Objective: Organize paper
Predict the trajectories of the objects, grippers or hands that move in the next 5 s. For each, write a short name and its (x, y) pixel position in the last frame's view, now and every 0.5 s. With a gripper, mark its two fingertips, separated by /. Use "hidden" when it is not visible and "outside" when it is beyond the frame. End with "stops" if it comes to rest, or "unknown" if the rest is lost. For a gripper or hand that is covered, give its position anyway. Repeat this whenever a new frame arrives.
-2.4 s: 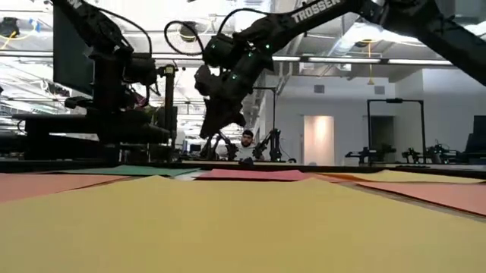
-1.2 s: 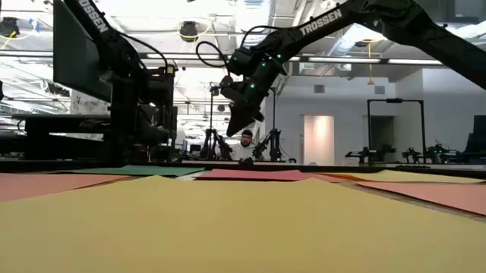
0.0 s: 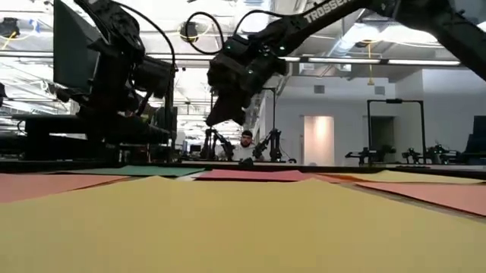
left gripper: (99, 150)/(103, 149) (84, 164)/(90, 164) (66, 168)/(72, 167) (57, 169)/(63, 168) (55, 169)/(61, 169) (53, 170)/(59, 170) stops
right gripper: (206, 124)/(210, 126) (208, 148)/(212, 149) (198, 155)/(202, 157) (191, 149)/(195, 152) (182, 141)/(186, 144) (173, 134)/(177, 137) (169, 136)/(173, 138) (175, 160)/(180, 162) (179, 174)/(184, 176) stops

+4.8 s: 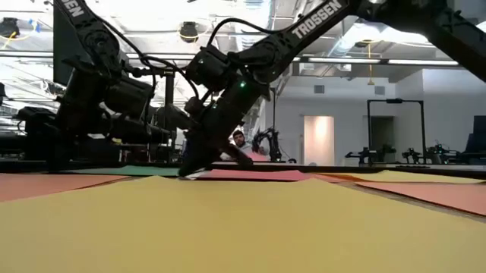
left gripper: (52, 172)/(58, 171) (50, 171)/(56, 170) (52, 171)/(58, 170) (47, 171)/(53, 170) (47, 171)/(53, 170) (47, 171)/(53, 171) (48, 171)/(54, 170) (54, 168)/(60, 167) (71, 150)/(77, 149) (108, 123)/(113, 121) (114, 152)/(120, 150)
right gripper: (178, 174)/(183, 177) (175, 174)/(180, 177) (175, 174)/(180, 177) (176, 174)/(181, 177) (180, 175)/(184, 177) (180, 176)/(185, 177) (172, 175)/(177, 177) (171, 175)/(176, 178) (176, 158)/(180, 160) (196, 85)/(200, 88) (222, 85)/(226, 88)

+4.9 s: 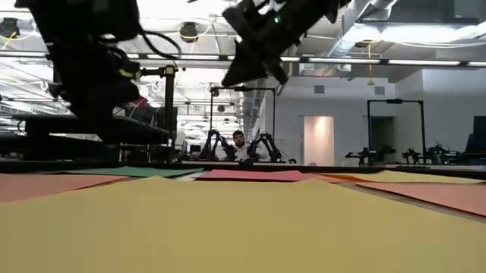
left gripper: (108, 144)/(114, 143) (139, 171)/(144, 170) (157, 175)/(162, 175) (157, 170)/(162, 169) (157, 165)/(162, 164) (132, 146)/(138, 145) (78, 173)/(85, 172) (70, 184)/(77, 183) (83, 176)/(91, 174) (103, 159)/(110, 157) (123, 142)/(130, 140)
right gripper: (222, 83)/(226, 86) (225, 90)/(229, 93) (228, 90)/(232, 93) (227, 87)/(232, 90) (227, 84)/(232, 87) (229, 107)/(233, 110) (224, 104)/(228, 108) (221, 101)/(226, 104) (240, 104)/(245, 107) (273, 110)/(277, 113) (305, 116)/(310, 118)

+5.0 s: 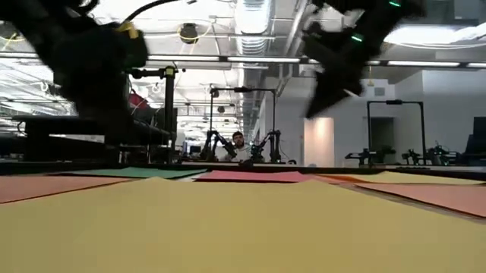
yellow paper sheet: (395, 177) (395, 177) (395, 177) (394, 177) (388, 175) (382, 172) (370, 155) (348, 118) (329, 91) (309, 64) (309, 58)
left gripper: (123, 142)/(130, 140) (196, 120)/(201, 117) (210, 115)/(216, 110) (210, 115)/(216, 110) (210, 115)/(216, 110) (210, 115)/(216, 110) (218, 102)/(224, 96) (233, 72)/(238, 64) (228, 57)/(232, 51) (223, 42)/(227, 38) (220, 45)/(224, 42)
right gripper: (305, 116)/(310, 118) (352, 143)/(357, 146) (354, 180)/(360, 182) (350, 179)/(356, 181) (354, 171)/(359, 173) (358, 163)/(363, 165) (350, 127)/(355, 129) (330, 65)/(335, 67) outside outside outside

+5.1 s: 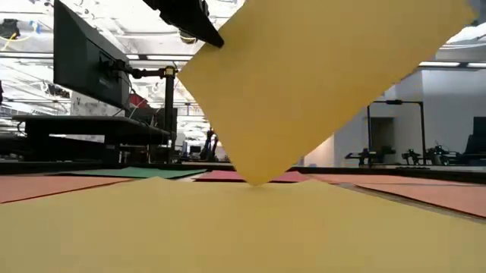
yellow paper sheet: (310, 58) (298, 77) (249, 88) (226, 120) (204, 151) (181, 183) (181, 183) (181, 183) (168, 185) (152, 190) (157, 193)
left gripper: (219, 47)/(223, 43) (217, 27)/(222, 24) (205, 0)/(210, 0) (201, 45)/(208, 43) (198, 90)/(206, 87) (194, 136)/(204, 130) (254, 131)/(258, 127) (260, 157)/(265, 153) (233, 186)/(246, 184) (177, 202)/(203, 204) (164, 152)/(187, 155)
right gripper: outside outside outside outside outside (345, 131)/(355, 136) (327, 166)/(336, 170) (331, 186)/(340, 191) (334, 197)/(343, 203) (330, 196)/(338, 201) (325, 195)/(335, 201)

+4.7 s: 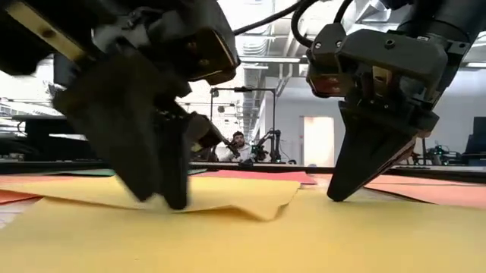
yellow paper sheet: (152, 193) (161, 193) (164, 193) (152, 183) (144, 174) (137, 190) (134, 199) (137, 198) (136, 198) (134, 197) (140, 196)
yellow paper sheet: (243, 231) (243, 231) (243, 231) (238, 227) (229, 218) (237, 227) (241, 233) stops
left gripper: (144, 200)/(178, 209) (177, 119)/(193, 119) (202, 142)/(210, 138) (182, 188)/(203, 184) (156, 190)/(182, 187) (165, 179)/(187, 179) (175, 153)/(190, 154) (171, 142)/(178, 140) (148, 170)/(153, 169) (127, 176)/(132, 175) (125, 180)/(130, 178)
right gripper: (328, 196)/(337, 201) (324, 195)/(333, 201) (347, 180)/(356, 185) (362, 196)/(372, 201) (353, 211)/(365, 218) (367, 214)/(381, 221) (370, 215)/(385, 222) (363, 213)/(377, 220) (360, 213)/(374, 219) (352, 211)/(367, 218) (349, 211)/(364, 218)

